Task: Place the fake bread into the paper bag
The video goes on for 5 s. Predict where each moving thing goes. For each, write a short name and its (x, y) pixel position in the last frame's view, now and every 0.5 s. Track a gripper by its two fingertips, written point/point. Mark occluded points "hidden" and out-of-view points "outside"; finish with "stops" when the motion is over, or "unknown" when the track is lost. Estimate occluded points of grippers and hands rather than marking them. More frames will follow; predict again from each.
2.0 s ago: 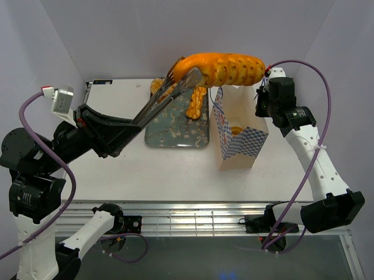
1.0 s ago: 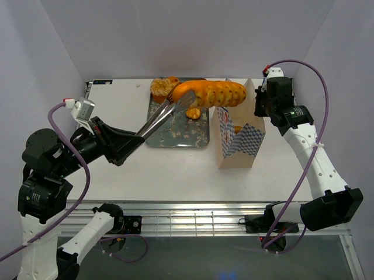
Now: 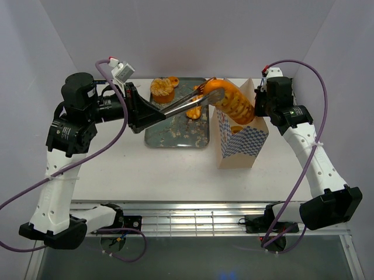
long orange bread loaf: (231, 101) (237, 106) (239, 109) (238, 112) (239, 117) (239, 114) (239, 109) (242, 109) (241, 108) (241, 106) (241, 110)
metal tongs: (186, 103) (195, 105) (198, 106) (196, 109) (200, 111) (204, 107) (207, 101) (213, 103) (211, 99) (210, 97) (212, 102)
robot's left gripper: (164, 113)/(166, 115) (169, 109)/(170, 112) (175, 109)/(175, 112) (173, 111)/(174, 113) (171, 116)/(172, 118) (186, 112)/(187, 113) (184, 100)/(186, 103) (195, 104)/(198, 108) (195, 102)/(198, 105) (192, 97)/(195, 101) (183, 106)/(186, 111)

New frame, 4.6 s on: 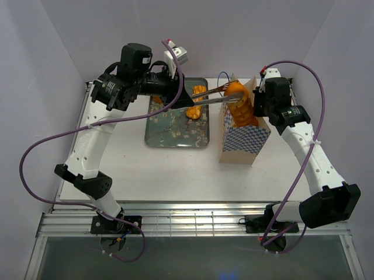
long orange bread loaf: (241, 106) (241, 112) (241, 117) (242, 116) (242, 117) (240, 116) (238, 116) (240, 117) (242, 118) (243, 119) (238, 118)
metal tongs: (210, 97) (212, 103) (214, 109) (217, 109) (215, 117) (169, 154) (130, 185) stops
robot's left gripper: (191, 99)/(194, 103) (180, 109)/(183, 114) (196, 111)/(199, 115) (198, 109)/(201, 113) (208, 104)/(219, 119) (198, 91)/(213, 111) (143, 98)/(166, 103) (195, 88)/(215, 97) (221, 85)/(239, 95) (236, 80)/(244, 85) (230, 84)/(230, 84)
robot's right gripper: (254, 107)/(256, 107) (254, 107)/(256, 107) (255, 107)/(257, 107) (255, 107)/(256, 107) (256, 108)/(257, 108) (255, 108)/(256, 108) (251, 106)/(266, 105) (254, 97)/(270, 97) (252, 93)/(264, 95) (251, 93)/(263, 94) (258, 87)/(260, 87)

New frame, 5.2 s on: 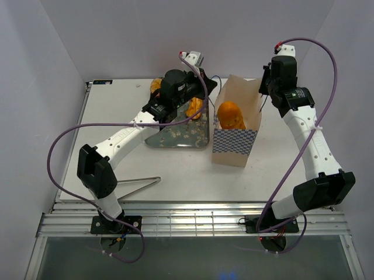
long orange bread loaf: (231, 118) (223, 117) stops
metal tongs: (130, 185) (130, 185) (130, 185) (130, 185) (130, 185) (130, 185) (130, 185) (125, 172) (119, 156) (122, 135) (125, 129)
robot's left gripper: (216, 83)/(216, 83) (206, 87)/(206, 87) (198, 89)/(209, 92) (159, 86)/(179, 82) (132, 156)/(147, 143) (131, 176)/(144, 161) (130, 182)/(138, 168) (134, 174)/(135, 172) (128, 157)/(128, 157) (129, 138)/(129, 138) (128, 133)/(135, 132)
robot's right gripper: (265, 84)/(265, 84) (268, 83)/(268, 83) (264, 86)/(269, 86) (254, 84)/(272, 85) (249, 90)/(266, 92) (248, 90)/(265, 92) (248, 92)/(265, 93) stops

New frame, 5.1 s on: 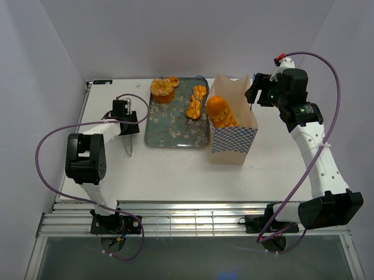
long orange bread loaf: (222, 115) (222, 115) (222, 115) (222, 115) (222, 115) (222, 115) (222, 115) (222, 115) (222, 115) (225, 114) (231, 110)
metal tongs: (125, 128) (125, 128) (126, 129) (126, 130) (120, 127) (126, 111) (145, 100) (162, 122) (172, 129) (187, 127) (197, 120)
robot's left gripper: (126, 132)/(137, 131) (113, 131)/(130, 124) (118, 149)/(133, 140) (120, 141)/(129, 136) (118, 133)/(124, 130) (117, 112)/(122, 111) (139, 111)/(142, 110) (150, 139)/(153, 140) (159, 141)/(162, 141) (173, 142)/(177, 142) (185, 133)/(189, 133)
robot's right gripper: (246, 93)/(263, 94) (246, 94)/(262, 95) (245, 93)/(261, 95) (245, 94)/(260, 96) (245, 94)/(261, 96) (245, 93)/(261, 95) (246, 93)/(262, 94) (246, 92)/(261, 93) (246, 91)/(260, 93) (246, 92)/(260, 93) (244, 93)/(254, 93)

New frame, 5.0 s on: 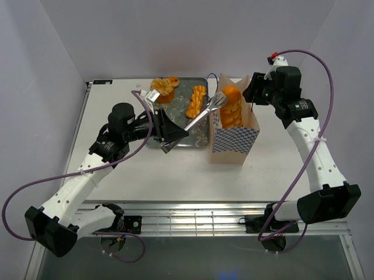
long orange bread loaf: (231, 110) (228, 104) (232, 100) (227, 101) (221, 102) stops
metal tongs: (197, 120) (200, 109) (207, 100) (203, 95) (188, 94) (167, 100) (162, 120) (170, 118) (179, 113) stops
robot's left gripper: (185, 133)/(189, 133) (191, 124)/(196, 123) (198, 115)/(203, 114) (193, 108)/(199, 108) (177, 106)/(182, 107) (158, 113)/(164, 113) (152, 131)/(159, 131) (164, 125)/(170, 124) (170, 123)/(177, 121) (171, 119)/(177, 117) (174, 122)/(179, 121)

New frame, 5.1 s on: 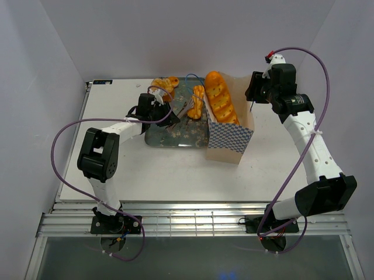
braided bread: (197, 102) (194, 98) (178, 83) (174, 73) (188, 71) (217, 78) (228, 85) (226, 87) (229, 101) (232, 115) (228, 124)
metal tongs: (182, 114) (178, 112) (162, 104) (155, 101) (161, 107) (186, 112) (200, 115) (201, 116) (202, 122) (196, 114) (183, 97)
robot's left gripper: (175, 122)/(180, 121) (177, 122)/(180, 121) (163, 113)/(167, 112) (137, 109)/(141, 109) (152, 121)/(154, 121) (181, 124)/(184, 126) (190, 129)/(194, 131) (192, 129)/(196, 131) (190, 136)/(194, 138) (190, 136)/(195, 139) (167, 109)/(172, 110)

